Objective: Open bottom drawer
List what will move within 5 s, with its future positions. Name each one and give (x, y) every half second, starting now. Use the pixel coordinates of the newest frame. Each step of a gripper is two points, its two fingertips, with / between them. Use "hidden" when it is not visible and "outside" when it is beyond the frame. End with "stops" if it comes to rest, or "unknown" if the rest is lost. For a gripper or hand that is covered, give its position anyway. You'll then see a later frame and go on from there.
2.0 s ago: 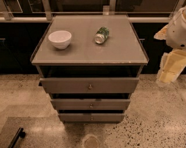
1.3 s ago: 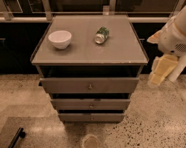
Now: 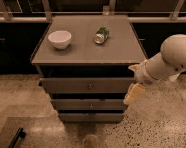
robot gripper with yellow fingers: (129, 67)/(125, 103) (131, 83)/(122, 117) (128, 100)/(115, 130) (125, 108)/(111, 135) (127, 110)/(111, 137) (124, 107)/(110, 132) (118, 105)/(109, 130) (110, 112)/(106, 136) (109, 116)/(104, 139) (110, 119)/(103, 141) (111, 126)/(101, 144)

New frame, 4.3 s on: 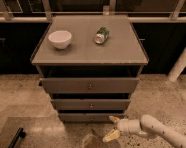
robot gripper with yellow fingers: (110, 117)/(103, 140) (111, 123)/(102, 143) (112, 130)/(100, 146) (112, 135)/(98, 147) (111, 132)/(96, 145) (109, 129)/(96, 141) (104, 131)/(98, 137) (101, 132)/(100, 134) (102, 129)/(101, 130) (102, 122)/(101, 124) (102, 117)/(101, 119)

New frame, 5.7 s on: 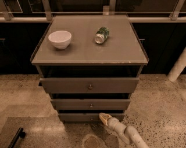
robot gripper with yellow fingers: (101, 113)/(99, 115) (101, 110)/(99, 112) (101, 108)/(100, 110) (102, 107)/(101, 109) (102, 107)/(101, 109) (102, 107)/(101, 109) (102, 108)/(101, 109) (101, 109)/(100, 111) (100, 111)/(100, 113) (100, 112)/(99, 114) (100, 113)/(99, 115)

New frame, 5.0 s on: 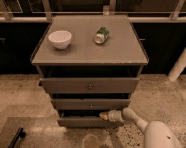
grey drawer with small metal knob: (92, 119) (92, 119) (92, 120) (91, 120) (91, 121) stops
robot gripper with yellow fingers: (100, 113)/(99, 115) (100, 115)/(99, 117) (100, 116)/(99, 118) (100, 117)/(99, 119) (100, 119)/(100, 121) (103, 122)/(103, 124) (106, 124)/(106, 126) (105, 123)/(105, 125) (105, 119)/(104, 121) (103, 116)/(103, 118) (103, 116)/(102, 118)

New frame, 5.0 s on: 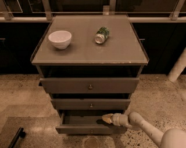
robot gripper with yellow fingers: (103, 116)/(102, 118) (99, 116)/(99, 118) (97, 117)/(97, 118) (97, 117)/(96, 119) (97, 118)/(96, 120) (97, 120)/(97, 121) (98, 122)/(98, 123) (100, 125)/(100, 126) (101, 126)/(101, 128) (104, 126)/(104, 127) (105, 126)/(105, 127)

